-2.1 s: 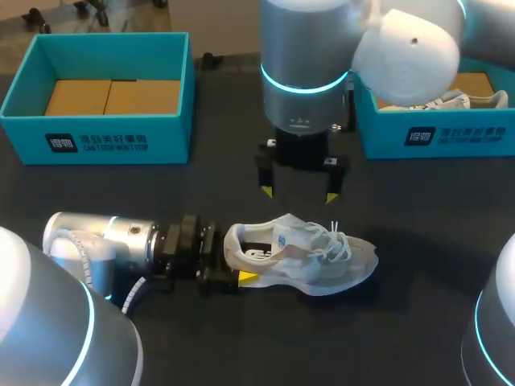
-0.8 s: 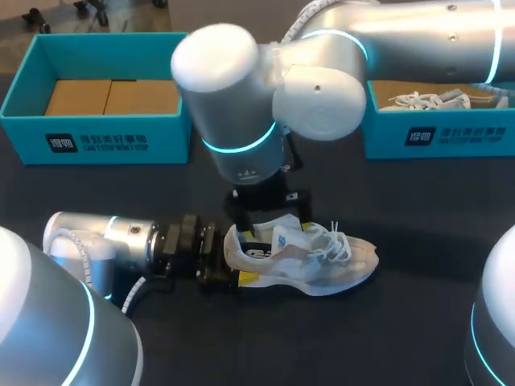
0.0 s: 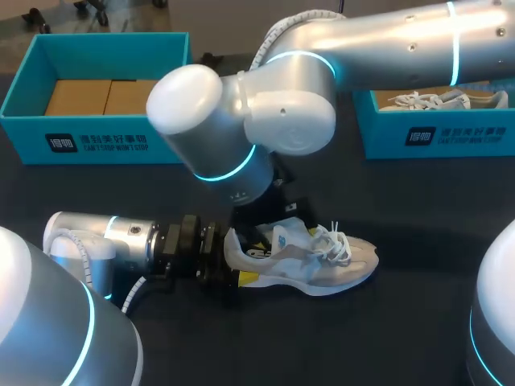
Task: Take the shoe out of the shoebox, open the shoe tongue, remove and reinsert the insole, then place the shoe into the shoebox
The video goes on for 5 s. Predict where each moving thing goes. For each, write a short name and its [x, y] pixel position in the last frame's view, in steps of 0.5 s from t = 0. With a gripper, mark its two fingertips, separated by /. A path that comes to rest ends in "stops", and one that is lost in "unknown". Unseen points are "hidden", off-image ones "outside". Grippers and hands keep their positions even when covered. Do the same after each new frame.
robot's right gripper: [268, 246]/[310, 234] [277, 250]/[318, 237] [286, 247]/[329, 236] [293, 239]/[317, 236] [299, 237]/[301, 237] [329, 235]/[330, 236] [352, 243]/[353, 244] [354, 249]/[361, 252] [349, 231]/[390, 244] [315, 198]/[354, 198] [287, 199]/[288, 198]

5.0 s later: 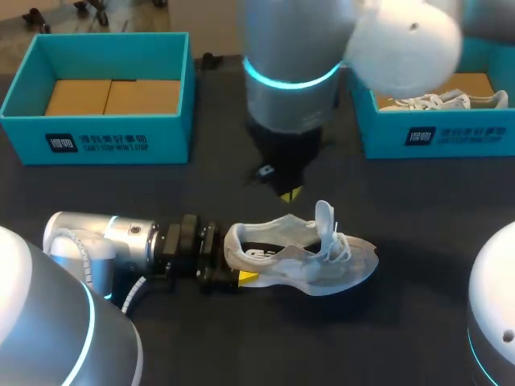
robot's right gripper: [287, 199]/[288, 198] [263, 206]/[263, 206] [250, 218]/[250, 218] [257, 234]/[257, 234] [260, 237]/[260, 237] [263, 245]/[263, 245] [269, 249]/[269, 249] [291, 247]/[291, 247] [297, 255]/[300, 241] [295, 269]/[296, 255] [294, 272]/[295, 270]

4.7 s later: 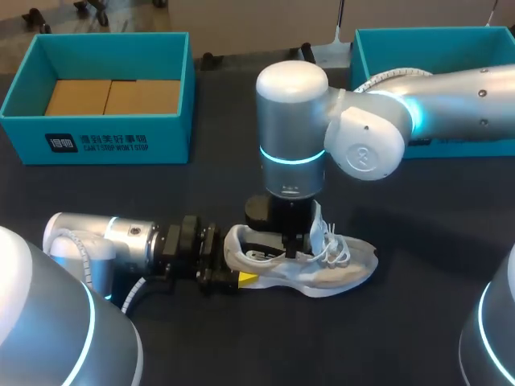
black insole with white logo: [303, 260] [303, 258] [301, 255] [300, 252] [298, 250] [294, 250] stops
robot's right gripper: [295, 273]/[297, 261] [294, 271]/[295, 269] [299, 259]/[300, 258] [298, 250]/[298, 248] [287, 252]/[283, 236] [284, 248]/[280, 223] [273, 244]/[271, 231] [269, 236]/[268, 231] [269, 239]/[266, 224] [268, 237]/[264, 223] [265, 242]/[258, 223]

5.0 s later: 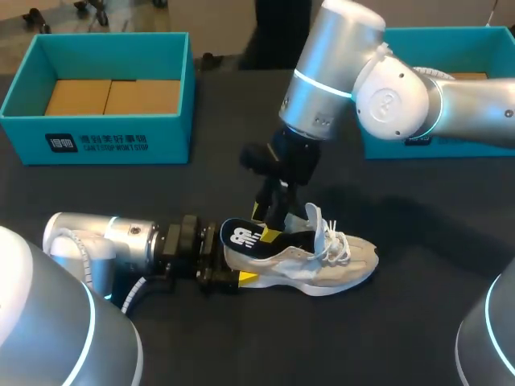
black insole with white logo: [291, 249] [291, 249] [291, 249] [291, 249] [291, 249] [287, 246] [274, 232] [260, 218] [246, 204] [240, 177] [261, 165]
robot's right gripper: [265, 242]/[258, 223] [264, 246]/[256, 231] [265, 255]/[258, 243] [267, 253]/[261, 244] [268, 251]/[264, 245] [261, 244]/[260, 243] [250, 241]/[249, 240] [218, 215]/[217, 214] [226, 193]/[226, 192] [220, 170]/[220, 170] [249, 145]/[249, 144]

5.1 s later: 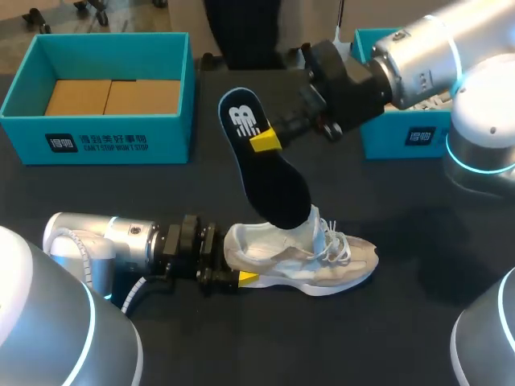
black insole with white logo: [266, 163] [284, 153] [301, 142] [309, 138] [327, 133] [333, 142] [338, 150] stops
robot's left gripper: [261, 243]/[258, 274] [261, 243]/[258, 274] [261, 243]/[258, 274] [261, 243]/[258, 274] [261, 243]/[258, 274] [261, 243]/[258, 274] [258, 241]/[255, 276] [245, 237]/[242, 272] [226, 230]/[222, 266] [222, 228]/[217, 265] [222, 220]/[215, 256]
robot's right gripper: [252, 146]/[251, 145] [263, 126]/[263, 125] [289, 124]/[288, 123] [298, 119]/[298, 118] [320, 113]/[319, 112] [328, 125]/[328, 124] [331, 129]/[331, 128] stops

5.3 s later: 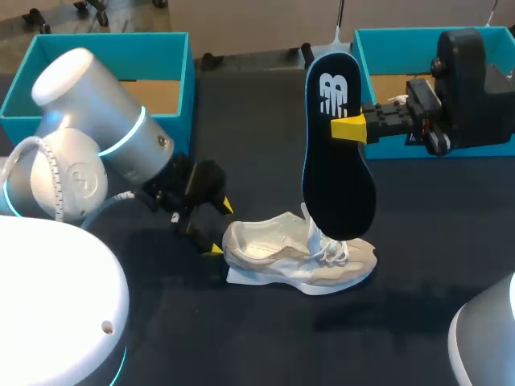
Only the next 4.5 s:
beige and white sneaker: [297, 256] [297, 256] [297, 256] [297, 256] [297, 256] [298, 255] [299, 252] [292, 245] [264, 251] [249, 257]
robot's left gripper: [227, 216]/[219, 252] [234, 212]/[228, 249] [236, 212]/[232, 250] [258, 197]/[256, 235] [274, 209]/[273, 240] [278, 222]/[278, 238] [283, 229]/[283, 231] [277, 215]/[276, 217] [263, 217]/[261, 219] [258, 227]/[256, 228]

